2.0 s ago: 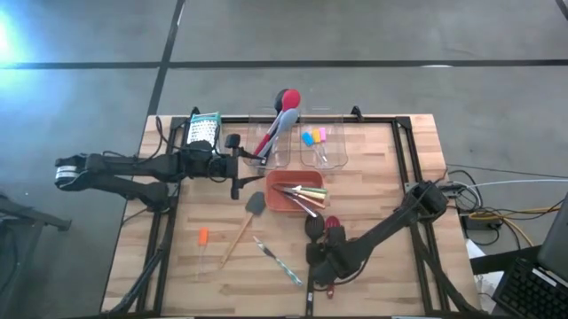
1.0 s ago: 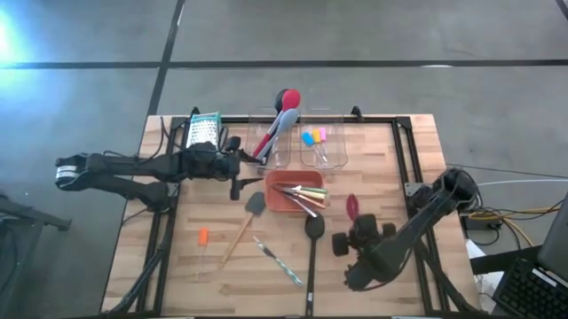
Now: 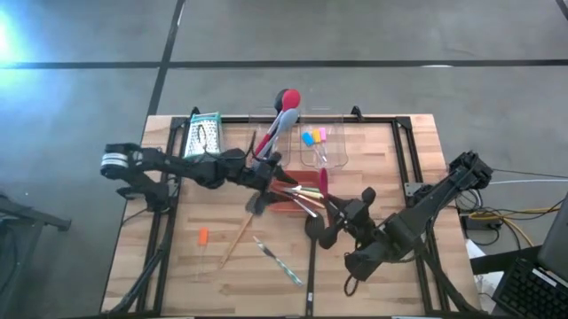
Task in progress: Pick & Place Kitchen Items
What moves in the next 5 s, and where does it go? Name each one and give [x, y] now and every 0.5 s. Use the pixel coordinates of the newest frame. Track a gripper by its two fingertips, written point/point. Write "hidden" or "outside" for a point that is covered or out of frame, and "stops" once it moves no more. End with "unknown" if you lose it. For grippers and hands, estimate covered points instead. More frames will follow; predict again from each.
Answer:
dark red silicone spoon: [327, 200] [323, 199] [321, 197] [319, 195] [317, 197] [308, 183] [286, 143] [274, 121] [275, 128] stops
robot's left gripper: [298, 185]/[293, 199] [321, 210]/[313, 225] [330, 204]/[322, 219] [333, 206]/[325, 220] [330, 213]/[328, 217] [318, 208]/[317, 211] [290, 141]/[290, 144] [271, 120]/[272, 123] [268, 138]/[269, 139] [271, 140]/[273, 142] [265, 129]/[271, 137]
robot's right gripper: [322, 196]/[324, 195] [319, 196]/[320, 195] [318, 197]/[319, 196] [316, 193]/[317, 192] [314, 196]/[316, 194] [319, 206]/[325, 198] [338, 214]/[342, 208] [341, 212]/[344, 209] [341, 213]/[344, 209] [339, 215]/[342, 212] [338, 218]/[341, 215]

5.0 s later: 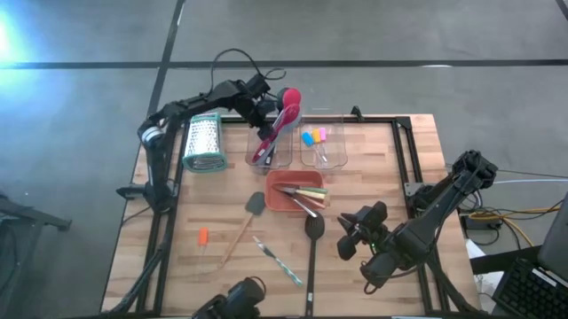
grey spatula with wooden handle: [242, 227] [242, 227] [242, 227] [242, 227] [243, 227] [244, 227] [244, 227] [243, 226] [239, 222] [233, 210] [249, 196]
small orange spatula with clear handle: [201, 251] [201, 251] [201, 251] [201, 251] [201, 251] [201, 251] [201, 251] [201, 251] [198, 249] [190, 244] [190, 243]
robot's left gripper: [265, 129]/[271, 137] [247, 128]/[252, 137] [226, 157]/[230, 169] [222, 188]/[229, 198] [228, 208]/[237, 217] [238, 213]/[247, 223] [240, 215]/[249, 225] [240, 216]/[248, 225] [239, 214]/[241, 216] [234, 201]/[236, 203] [252, 185]/[254, 188]
robot's right gripper: [338, 218]/[341, 215] [337, 219]/[340, 216] [337, 216]/[339, 214] [334, 208]/[337, 204] stops

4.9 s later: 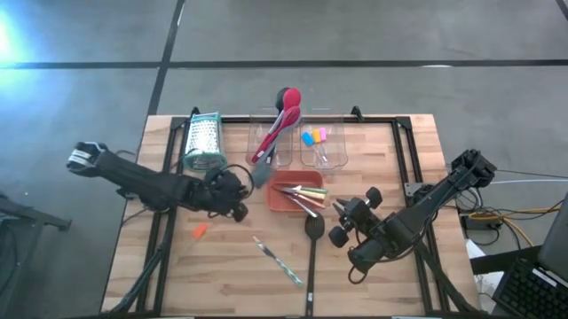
grey spatula with wooden handle: [244, 198] [267, 190] [290, 185] [306, 189] [308, 188] [307, 190] [306, 192] [316, 170] [329, 147] stops
robot's left gripper: [246, 188]/[248, 191] [276, 177]/[276, 181] [294, 177]/[292, 181] [310, 186]/[308, 190] [311, 186]/[308, 189] [310, 187]/[308, 190] [309, 189]/[307, 192] [295, 150]/[289, 165] [270, 126]/[271, 142] [251, 120]/[255, 137] [246, 120]/[250, 137]
robot's right gripper: [333, 204]/[336, 201] [324, 206]/[327, 204] [312, 213]/[316, 207] [307, 204]/[315, 195] [302, 200]/[311, 191] [298, 193]/[304, 188] [297, 193]/[299, 191] [309, 188]/[310, 186] [328, 161]/[330, 160] [333, 163]/[335, 162] [329, 158]/[331, 157]

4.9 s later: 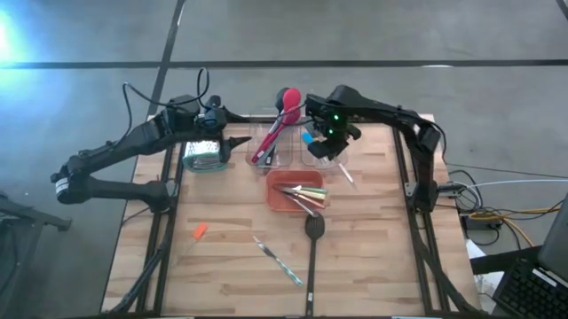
robot's left gripper: [246, 119]/[250, 137] [245, 122]/[248, 139] [245, 122]/[248, 139] [245, 122]/[248, 139] [245, 123]/[248, 140] [244, 123]/[248, 140] [244, 125]/[247, 142] [243, 126]/[246, 143] [231, 144]/[234, 160] [213, 158]/[216, 173] [208, 180]/[214, 193]
robot's right gripper: [330, 161]/[332, 160] [326, 155]/[328, 154] [332, 157]/[334, 156] [330, 155]/[333, 154] [325, 152]/[328, 151] [324, 147]/[329, 146] [318, 137]/[325, 134] [334, 145]/[340, 141] [340, 190]/[344, 186] [350, 214]/[354, 212] [350, 211]/[354, 209]

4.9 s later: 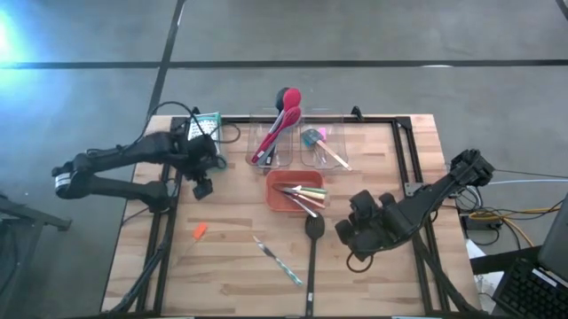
small orange spatula with clear handle: [190, 243] [190, 243] [190, 243] [190, 243] [190, 243] [190, 243] [190, 243] [192, 243] [196, 242] [203, 240] [225, 228]
robot's left gripper: [206, 176]/[211, 189] [222, 186]/[227, 199] [220, 190]/[224, 202] [205, 207]/[213, 218] [197, 222]/[203, 235] [199, 223]/[203, 238] [194, 223]/[198, 236] [196, 224]/[198, 228] [201, 224]/[202, 226] [205, 227]/[206, 228] [234, 218]/[234, 218]
robot's right gripper: [352, 214]/[356, 212] [325, 234]/[328, 233] [313, 246]/[315, 244] [330, 232]/[333, 230] [337, 226]/[340, 224] stops

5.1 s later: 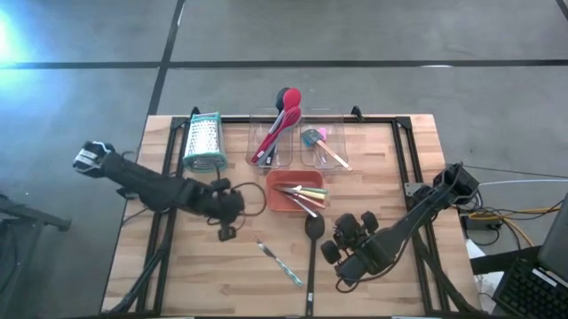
small orange spatula with clear handle: [228, 226] [276, 204] [289, 200] [300, 198] [309, 200] [315, 201] [317, 195] [325, 169] [334, 133] [326, 136] [323, 138]
robot's left gripper: [239, 214]/[239, 214] [285, 194]/[285, 195] [297, 181]/[297, 182] [305, 184]/[305, 185] [312, 189]/[312, 190] [317, 193]/[316, 194] [316, 175]/[312, 189] [276, 131]/[279, 150] [248, 119]/[253, 139] [243, 118]/[248, 138] [240, 120]/[246, 139]
robot's right gripper: [334, 228]/[337, 226] [326, 221]/[329, 218] [316, 206]/[319, 204] [310, 209]/[318, 203] [309, 208]/[317, 201] [313, 205]/[314, 205] [314, 204]/[314, 204] [326, 181]/[326, 181] [336, 147]/[336, 146] [327, 148]/[327, 148] [322, 147]/[323, 147]

